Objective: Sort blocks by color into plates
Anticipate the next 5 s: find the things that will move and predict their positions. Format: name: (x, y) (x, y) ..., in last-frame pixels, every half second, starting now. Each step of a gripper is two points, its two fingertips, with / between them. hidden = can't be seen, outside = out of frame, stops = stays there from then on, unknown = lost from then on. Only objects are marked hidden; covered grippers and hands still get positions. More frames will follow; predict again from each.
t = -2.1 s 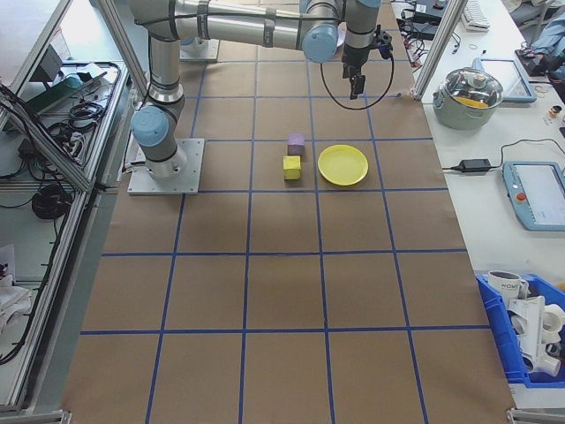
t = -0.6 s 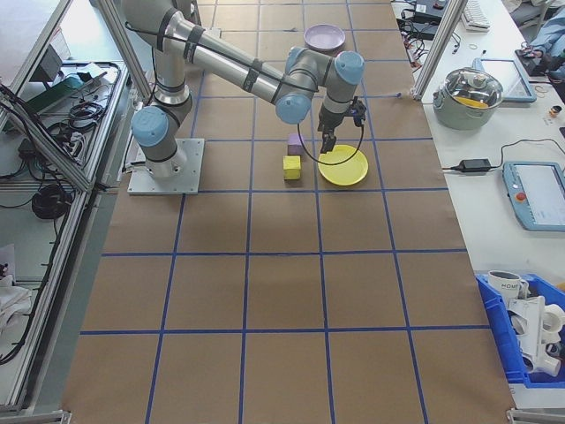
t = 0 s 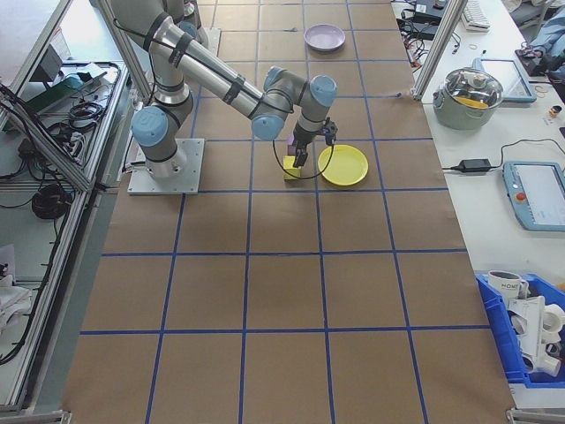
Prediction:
yellow block: (292, 168) (292, 168) (292, 168) (293, 167) (295, 163) (323, 155) (336, 156) (340, 161) stops
robot's right gripper: (294, 147)/(294, 166) (292, 154)/(292, 173) (292, 165)/(292, 173) (291, 168)/(291, 170) (297, 160)/(297, 161) (328, 152)/(328, 153) (342, 151)/(343, 155) (342, 149)/(344, 167) (344, 139)/(346, 157) (327, 115)/(327, 132) (309, 121)/(308, 138)

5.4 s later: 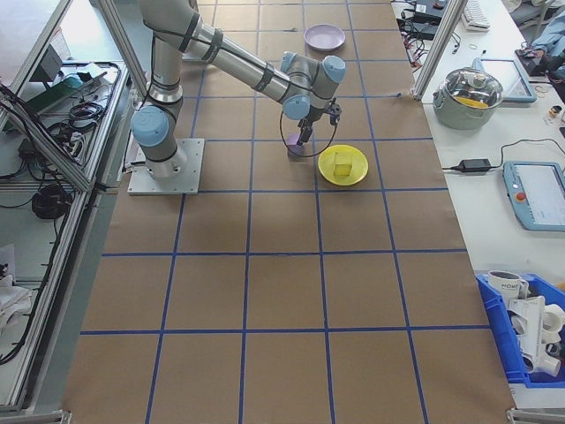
purple block: (296, 145) (304, 134) (312, 123) (319, 110) (310, 82) (301, 68) (293, 74) stops
robot's left gripper: outside outside outside outside outside outside outside outside (315, 1)/(314, 12) (320, 27)/(312, 37) (319, 41)/(308, 49)
robot's right gripper: (300, 128)/(299, 144) (289, 141)/(289, 143) (294, 139)/(294, 140) (314, 109)/(314, 109) (310, 76)/(310, 76) (296, 60)/(294, 63) (296, 63)/(285, 74) (303, 59)/(292, 71) (314, 64)/(307, 79) (318, 77)/(319, 92) (293, 64)/(293, 80)

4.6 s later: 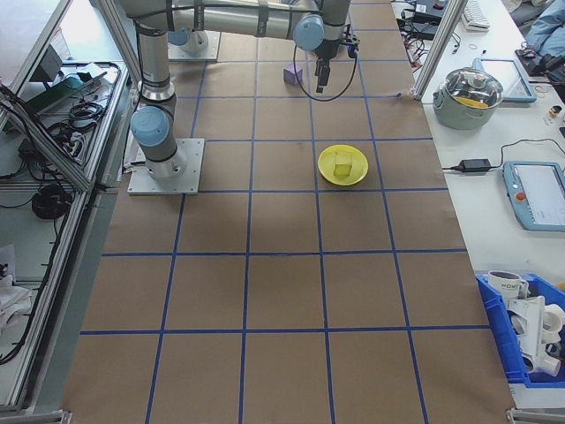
purple block: (293, 74) (293, 74) (293, 74) (293, 74) (295, 70) (299, 59) (303, 48) (313, 28) (321, 19) (320, 28) (320, 36)
robot's left gripper: (321, 31)/(312, 40) (316, 43)/(305, 50) (302, 54)/(290, 61) (298, 62)/(286, 68) (296, 68)/(287, 73) (292, 73)/(292, 73) (291, 63)/(291, 63) (313, 21)/(313, 21) (325, 12)/(325, 12) (323, 22)/(323, 23) (325, 22)/(322, 30)
robot's right gripper: (314, 75)/(315, 90) (292, 62)/(292, 78) (297, 48)/(298, 65) (299, 47)/(300, 63) (300, 51)/(302, 67) stops

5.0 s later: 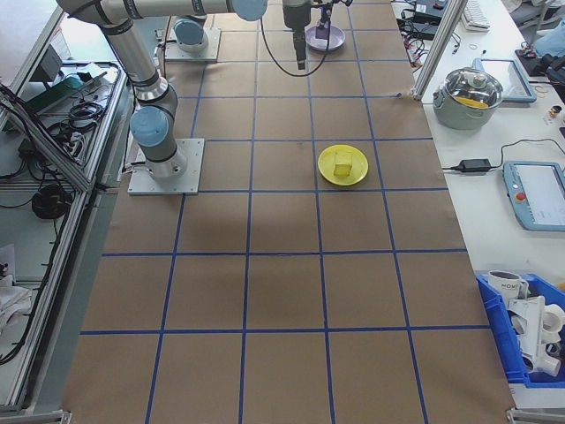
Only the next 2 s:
robot's left gripper: (325, 22)/(321, 30) (329, 8)/(325, 17) outside/(324, 0) outside outside

